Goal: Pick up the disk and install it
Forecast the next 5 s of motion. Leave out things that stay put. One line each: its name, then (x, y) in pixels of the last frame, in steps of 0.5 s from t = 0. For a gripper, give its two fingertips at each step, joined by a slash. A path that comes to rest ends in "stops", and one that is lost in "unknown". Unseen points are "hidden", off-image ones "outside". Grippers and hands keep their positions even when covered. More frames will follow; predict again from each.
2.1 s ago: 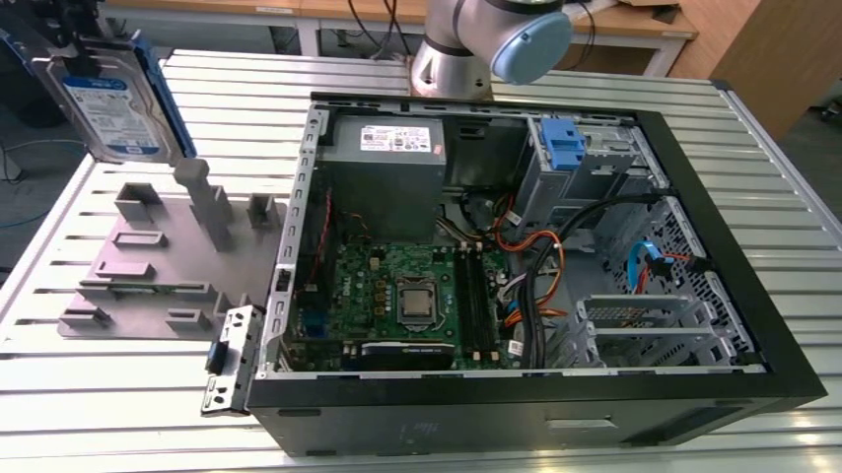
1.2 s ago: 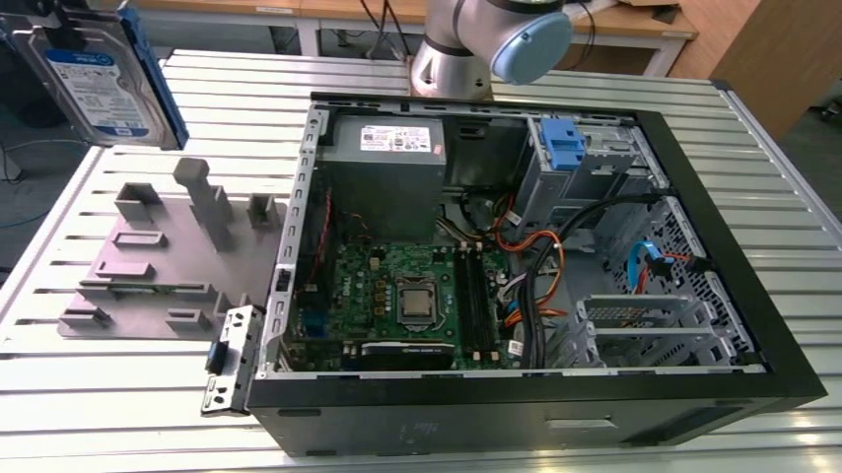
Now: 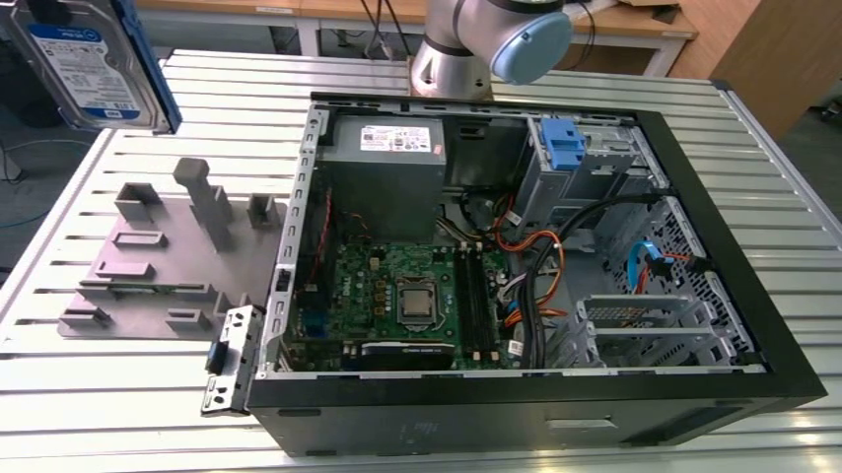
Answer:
hard disk in blue caddy: (89, 59) (87, 56) (86, 54) (83, 49) (80, 43) (77, 37) (81, 35) (85, 34) (88, 33) (92, 32) (110, 32)
gripper: (78, 9)/(64, 24) (75, 3)/(61, 18) (75, 3)/(61, 18) (74, 1)/(59, 16) outside/(53, 4) outside outside outside outside outside outside

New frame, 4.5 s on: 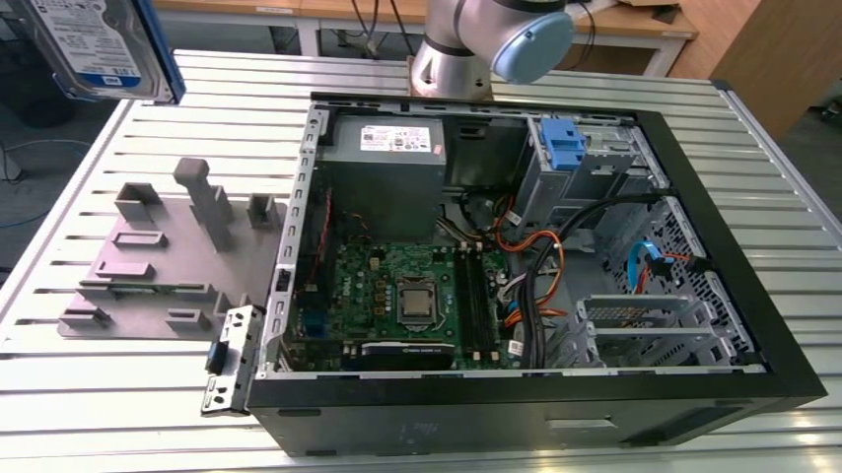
hard disk in blue caddy: (92, 32) (110, 32) (129, 32) (147, 33) (163, 33) (170, 33) (175, 33) (179, 33) (183, 33) stops

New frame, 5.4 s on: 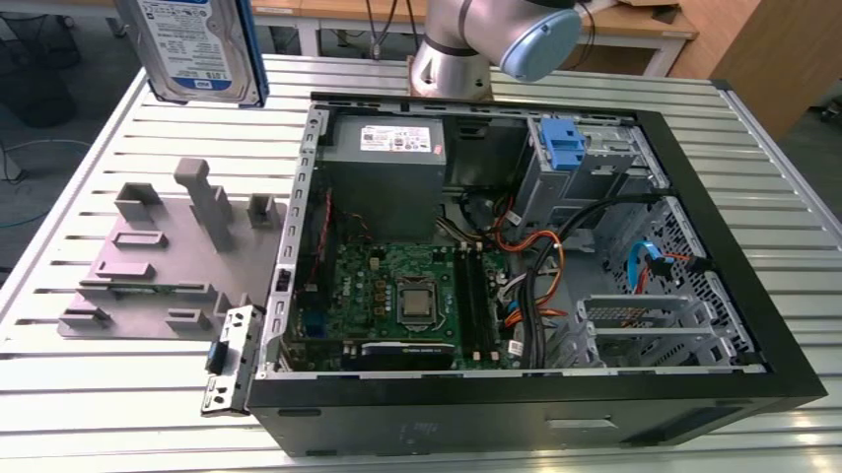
hard disk in blue caddy: (188, 33) (197, 33) (205, 33) (213, 34) (217, 34) (220, 34) (223, 34) (227, 34) (234, 34) (242, 34) (249, 34)

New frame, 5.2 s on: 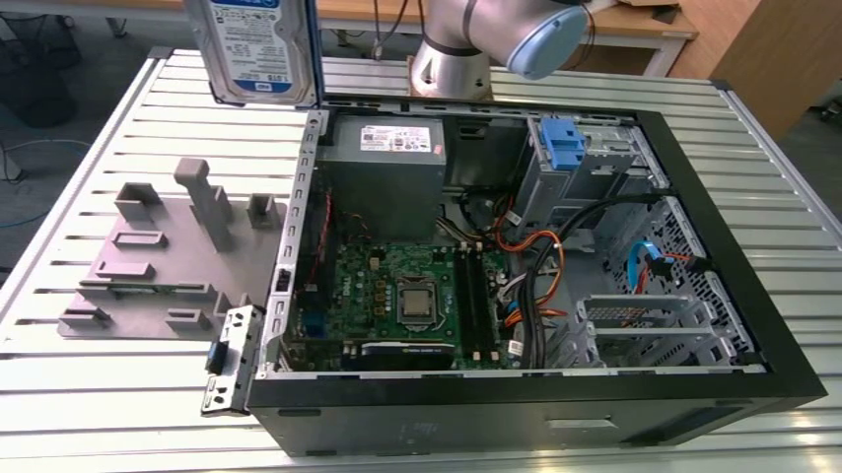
hard disk in blue caddy: (253, 34) (254, 34) (256, 35) (258, 35) (260, 35) (263, 35) (270, 35) (280, 35) (291, 35) stops

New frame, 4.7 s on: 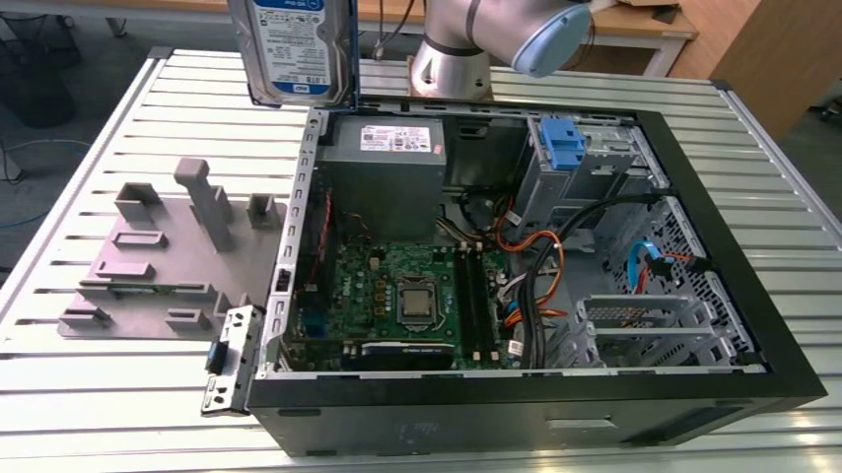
hard disk in blue caddy: (295, 35) (295, 35) (296, 35) (310, 36) (331, 37) (342, 38) (352, 39) (363, 39) (372, 40) (380, 41) (388, 42)

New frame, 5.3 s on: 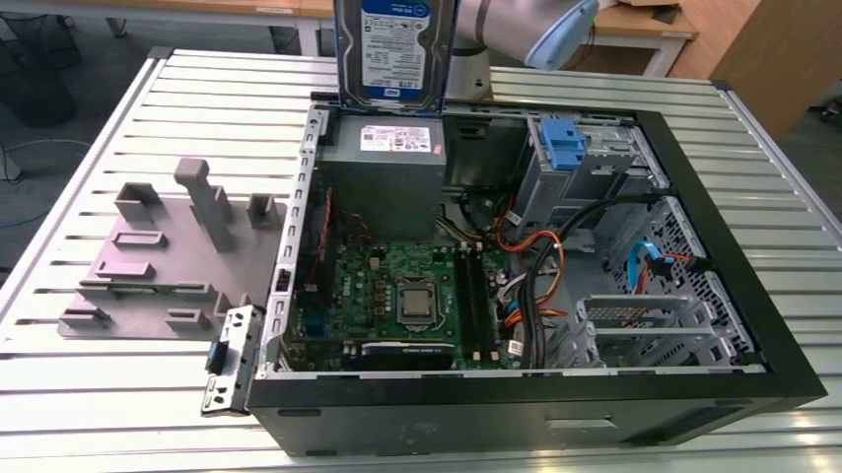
hard disk in blue caddy: (393, 42) (394, 45) (395, 48) (396, 51) (396, 57) (396, 63) (396, 69) (396, 74) (396, 80) (396, 86) (397, 92)
gripper: outside outside outside/(399, 1) outside/(400, 7) outside/(400, 14) (401, 5)/(400, 21) (402, 12)/(401, 28) (402, 18)/(401, 35) (402, 25)/(401, 43) (403, 32)/(401, 50) (403, 39)/(402, 58)

